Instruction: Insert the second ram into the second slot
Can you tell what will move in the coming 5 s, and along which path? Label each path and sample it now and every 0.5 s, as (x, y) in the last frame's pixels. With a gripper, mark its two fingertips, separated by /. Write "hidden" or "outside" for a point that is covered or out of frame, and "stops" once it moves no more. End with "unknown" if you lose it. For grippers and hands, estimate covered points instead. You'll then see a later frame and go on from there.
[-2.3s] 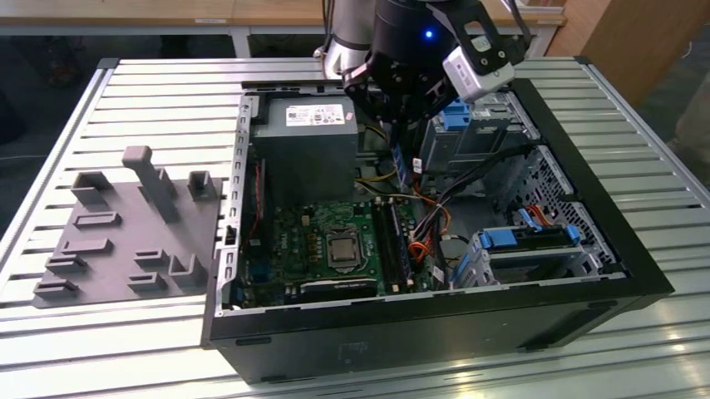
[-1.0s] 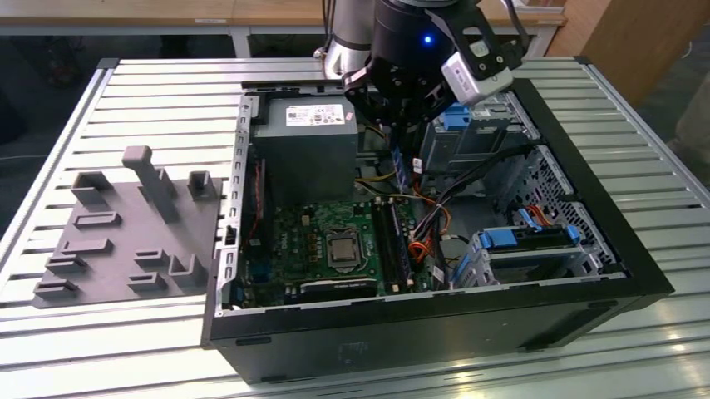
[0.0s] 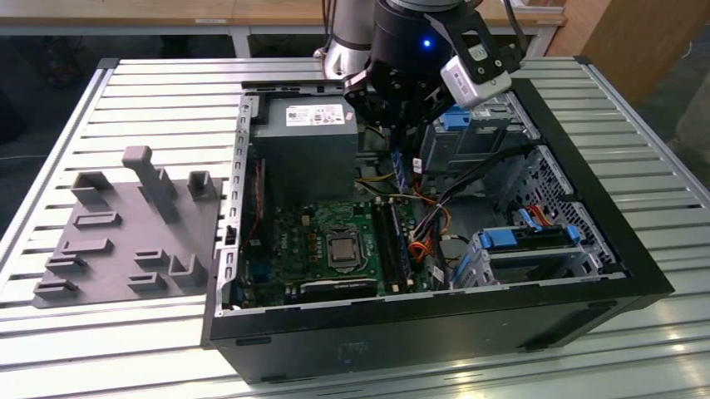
blue RAM stick: (396, 165) (396, 167) (396, 169) (395, 171) (395, 172) (395, 173) (395, 175) (395, 176) (395, 179) stops
black robot gripper: (392, 157)/(402, 156) (392, 159)/(402, 158) (391, 161)/(401, 160) (391, 163)/(401, 162) (391, 164)/(401, 163) (391, 166)/(401, 164) (391, 167)/(401, 166) (391, 168)/(401, 167) (391, 171)/(401, 170) stops

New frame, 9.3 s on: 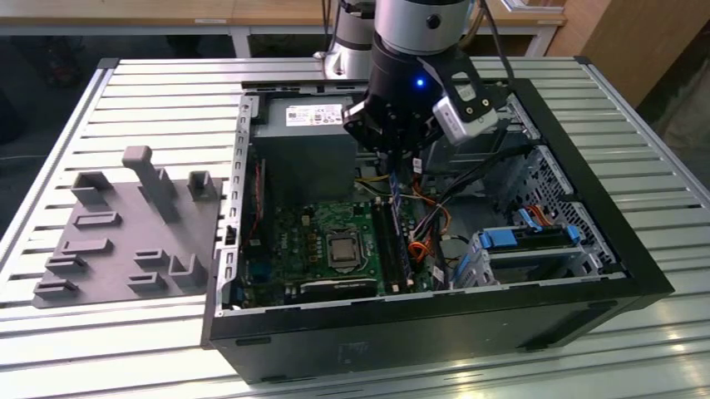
blue RAM stick: (394, 193) (394, 194) (394, 195) (394, 196) (394, 197) (393, 202) (393, 207) stops
black robot gripper: (389, 185)/(399, 184) (389, 186)/(399, 185) (389, 187)/(399, 186) (389, 188)/(399, 187) (389, 190)/(399, 188) (389, 195)/(399, 193) (388, 200)/(398, 198) stops

